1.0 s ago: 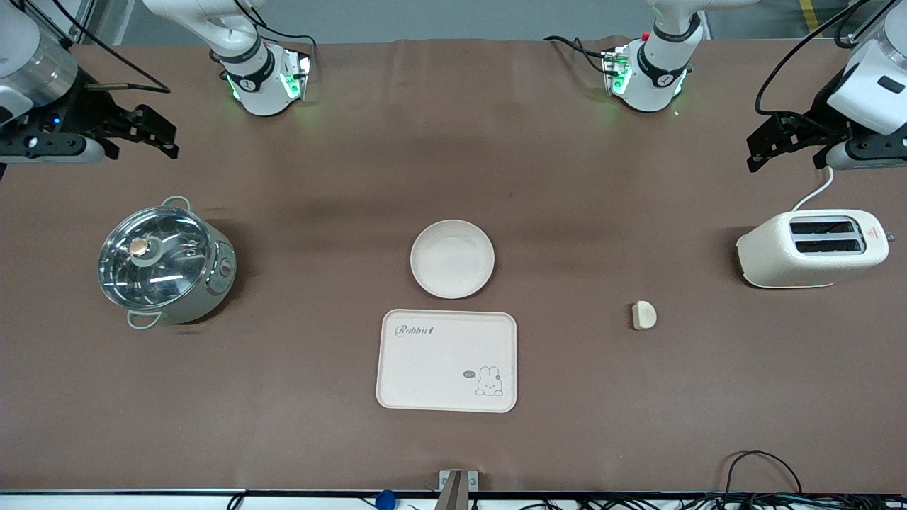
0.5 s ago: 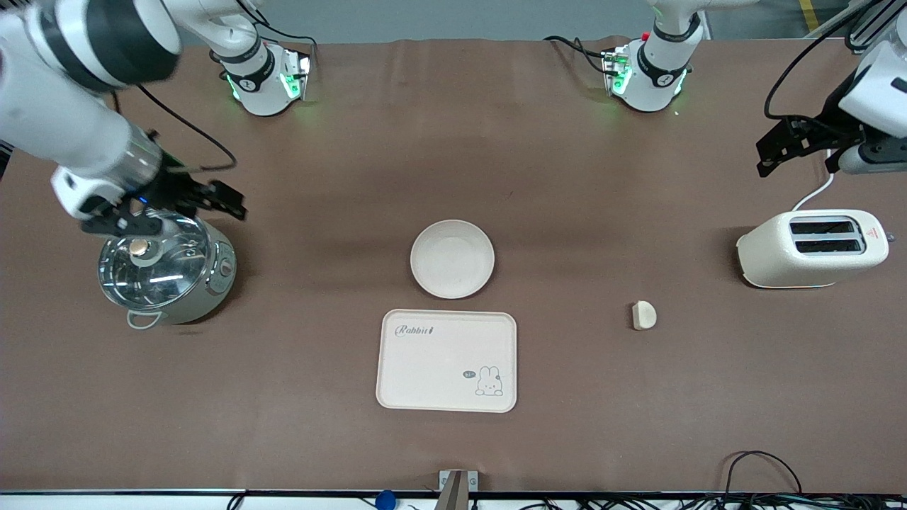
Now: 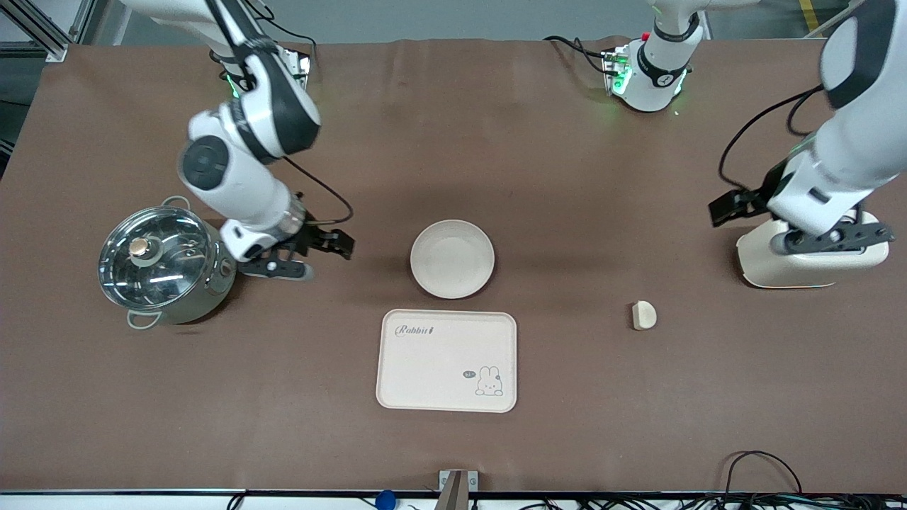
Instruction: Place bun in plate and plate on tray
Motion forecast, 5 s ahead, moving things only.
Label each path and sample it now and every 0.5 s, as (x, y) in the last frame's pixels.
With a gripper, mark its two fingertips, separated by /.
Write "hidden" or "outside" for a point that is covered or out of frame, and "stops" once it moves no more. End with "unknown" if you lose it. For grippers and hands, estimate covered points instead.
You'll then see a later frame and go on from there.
small pale bun: (643, 315) (643, 315) (643, 315) (643, 315) (643, 315) (615, 310) (546, 290) (481, 263) (458, 261) stops
robot's left gripper: (716, 222)/(770, 216) (663, 277)/(707, 270) (632, 307)/(669, 301) (638, 317)/(668, 313) (630, 321)/(656, 316) (610, 318)/(626, 314) (532, 293)/(548, 287) (478, 267)/(494, 260) (452, 263)/(470, 254) (454, 274)/(487, 257) (555, 300)/(597, 281)
robot's right gripper: (308, 253)/(348, 256) (373, 255)/(409, 256) (387, 247)/(423, 249) (384, 251)/(419, 254) (385, 252)/(419, 256) (385, 254)/(419, 258) (386, 254)/(419, 259) (386, 254)/(420, 259) (387, 255)/(420, 259) (398, 257)/(416, 259) (407, 258)/(411, 258)

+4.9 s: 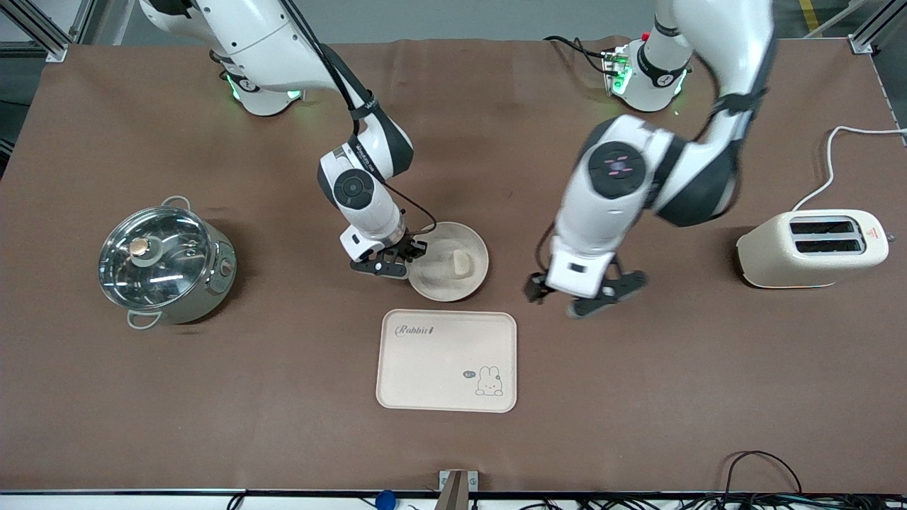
small pale bun: (462, 262) (463, 278) (465, 295) (461, 331) (454, 357) (445, 364) stops
round cream plate: (448, 261) (451, 274) (454, 288) (453, 324) (447, 349) (438, 356) stops
robot's left gripper: (538, 299)/(579, 280) (647, 274)/(699, 261) (712, 219)/(776, 216) (731, 166)/(793, 169) (731, 162)/(792, 164) (731, 167)/(792, 169) stops
robot's right gripper: (407, 258)/(410, 258) (417, 251)/(419, 251) (419, 267)/(421, 268) (413, 303)/(415, 304) (414, 329)/(415, 330) (404, 334)/(405, 335) (403, 332)/(409, 337) (403, 332)/(417, 341) (349, 324)/(376, 341) (218, 296)/(255, 313) (28, 225)/(82, 231)

